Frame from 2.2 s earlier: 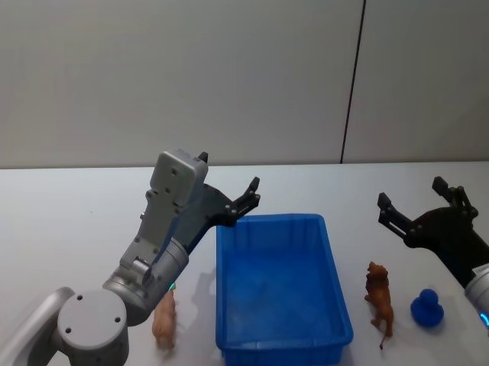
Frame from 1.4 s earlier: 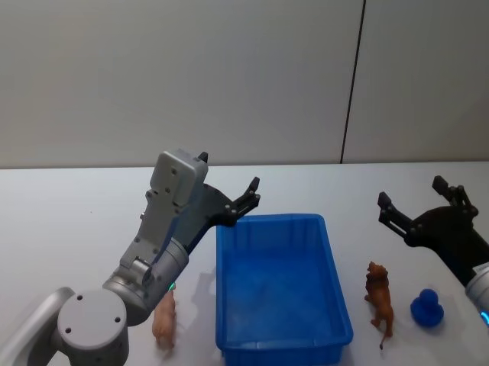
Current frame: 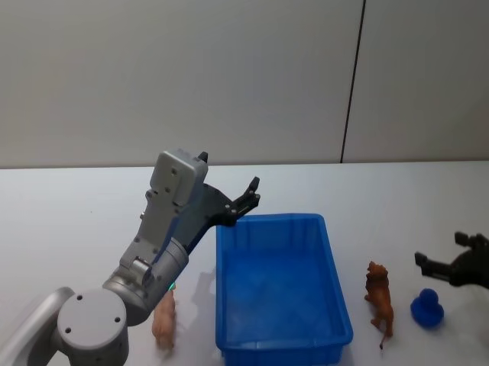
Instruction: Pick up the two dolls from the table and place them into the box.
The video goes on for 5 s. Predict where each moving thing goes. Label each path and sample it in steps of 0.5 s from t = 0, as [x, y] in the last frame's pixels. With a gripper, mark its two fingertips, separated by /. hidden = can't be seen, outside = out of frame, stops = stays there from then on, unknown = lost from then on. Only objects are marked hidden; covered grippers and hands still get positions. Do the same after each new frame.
blue rubber duck: [427, 309] [427, 309] [427, 309] [428, 306] [424, 297] [417, 251] [381, 217] [338, 200] [286, 266] [272, 285] [268, 289]
robot's right gripper: [417, 257]/[455, 237] [418, 291]/[454, 269] [410, 309]/[444, 286] [408, 308]/[434, 291] [410, 300]/[425, 290] [407, 255]/[419, 247] [377, 192]/[386, 185] [329, 198]/[334, 192] [301, 223]/[318, 203] [312, 217]/[339, 190] [341, 235]/[368, 209]

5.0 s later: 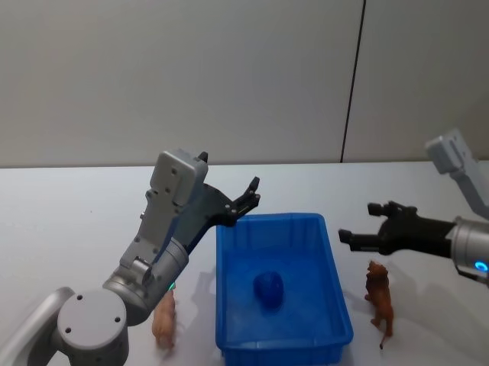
brown toy lion: [379, 297] [379, 297] [379, 297] [379, 297] [376, 284] [362, 271] [332, 257] [303, 245] [280, 240] [275, 239] [275, 239]
robot's left gripper: [206, 152]/[254, 177] [206, 152]/[254, 177] [206, 152]/[254, 177] [206, 152]/[254, 177] [206, 152]/[254, 177] [206, 152]/[254, 177] [206, 152]/[254, 177] [206, 152]/[254, 177] [206, 152]/[254, 177] [206, 152]/[254, 177] [198, 160]/[247, 185]
robot's right gripper: [341, 235]/[368, 209] [357, 263]/[385, 238] [359, 278]/[387, 254] [358, 283]/[379, 264] [359, 274]/[370, 264] [348, 238]/[359, 228] [311, 192]/[322, 180] [286, 210]/[301, 193] [286, 227]/[312, 198] [325, 229]/[353, 201] [350, 236]/[378, 207]

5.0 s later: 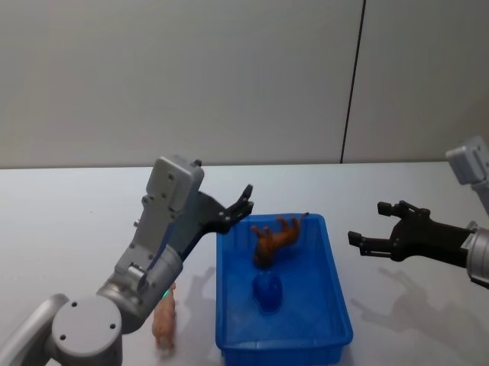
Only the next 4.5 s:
pink toy pig: [164, 316] [164, 316] [164, 316] [164, 316] [164, 316] [172, 294] [179, 272] [196, 264] [220, 265] [244, 265]
robot's left gripper: [198, 160]/[247, 185] [164, 207]/[214, 227] [140, 258]/[189, 275] [134, 287]/[183, 304] [144, 305]/[185, 320] [158, 317]/[177, 325] [165, 292]/[183, 300] [192, 244]/[210, 254] [218, 221]/[247, 239] [211, 204]/[256, 232]
robot's right gripper: [350, 236]/[378, 207] [357, 239]/[385, 210] stops

